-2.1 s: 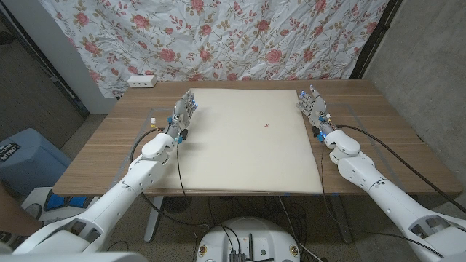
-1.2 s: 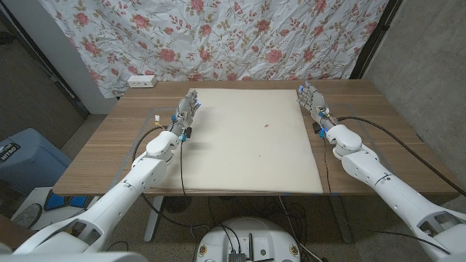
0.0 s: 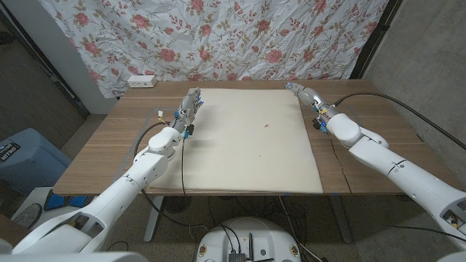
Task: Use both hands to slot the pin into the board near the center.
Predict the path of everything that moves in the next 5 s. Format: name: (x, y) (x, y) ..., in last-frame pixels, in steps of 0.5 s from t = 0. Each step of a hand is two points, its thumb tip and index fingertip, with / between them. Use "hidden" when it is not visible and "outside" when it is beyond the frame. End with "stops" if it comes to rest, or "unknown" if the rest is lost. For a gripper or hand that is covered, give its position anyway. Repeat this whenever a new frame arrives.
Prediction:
right hand: (288, 89)/(287, 85) (277, 91)/(280, 84) (272, 97)/(274, 87) (270, 103)/(272, 91) (270, 106)/(268, 93) (271, 109)/(266, 97) (273, 112)/(266, 102) (273, 116)/(265, 106) (272, 119)/(264, 109) (272, 122)/(264, 113) (272, 124)/(263, 116)

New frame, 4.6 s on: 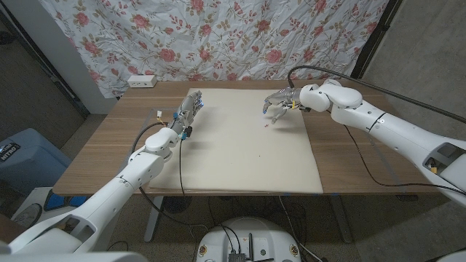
right hand: (272, 123)/(264, 114) (272, 125)/(263, 117) (271, 126)/(263, 119) (270, 128)/(263, 122) (270, 129)/(263, 123) (269, 129)/(262, 123) (269, 130)/(263, 125) (269, 130)/(264, 126) stops

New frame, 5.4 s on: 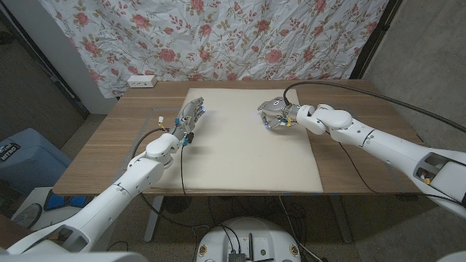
small red pin: (267, 126) (268, 127) (269, 127) (269, 127) (269, 125) (269, 122) (269, 120) (269, 119) (268, 117) stops
left hand: (202, 100)/(202, 97) (202, 100)/(202, 97) (202, 100)/(202, 97) (202, 101)/(202, 97) (202, 102)/(203, 99) (204, 104)/(206, 101) (209, 106)/(209, 103) (214, 107)/(213, 104) (224, 110)/(222, 105) (231, 114)/(229, 109) (238, 121)/(236, 114)
right hand: (269, 128)/(267, 127) (270, 129)/(267, 128) (271, 129)/(268, 129) (270, 128)/(267, 128) (271, 126)/(268, 124) (271, 124)/(268, 122) (271, 122)/(268, 119) (270, 119)/(268, 117) (268, 118)/(267, 115) stops

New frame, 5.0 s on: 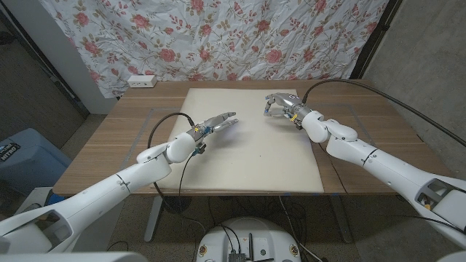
left hand: (237, 121)/(235, 114) (242, 126)/(240, 118) (244, 131)/(242, 123) (246, 134)/(243, 125) (246, 135)/(243, 127) stops

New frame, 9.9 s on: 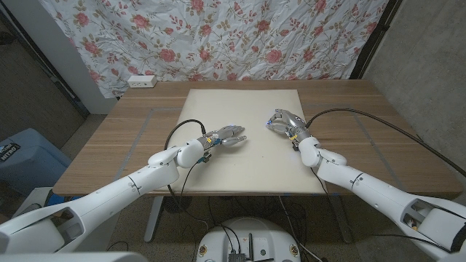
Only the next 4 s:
left hand: (246, 137)/(245, 129) (246, 137)/(245, 129) (246, 137)/(245, 129) (246, 137)/(244, 129) (246, 137)/(244, 129) (245, 135)/(244, 128) (243, 130)/(241, 124) (238, 123)/(236, 116) (233, 115)/(231, 109)
right hand: (267, 127)/(268, 123) (265, 127)/(268, 122) (264, 127)/(268, 120) (263, 126)/(268, 117) (263, 125)/(269, 114) (263, 123)/(269, 111) (264, 120)/(270, 108) (266, 115)/(272, 104) (268, 110)/(274, 100)

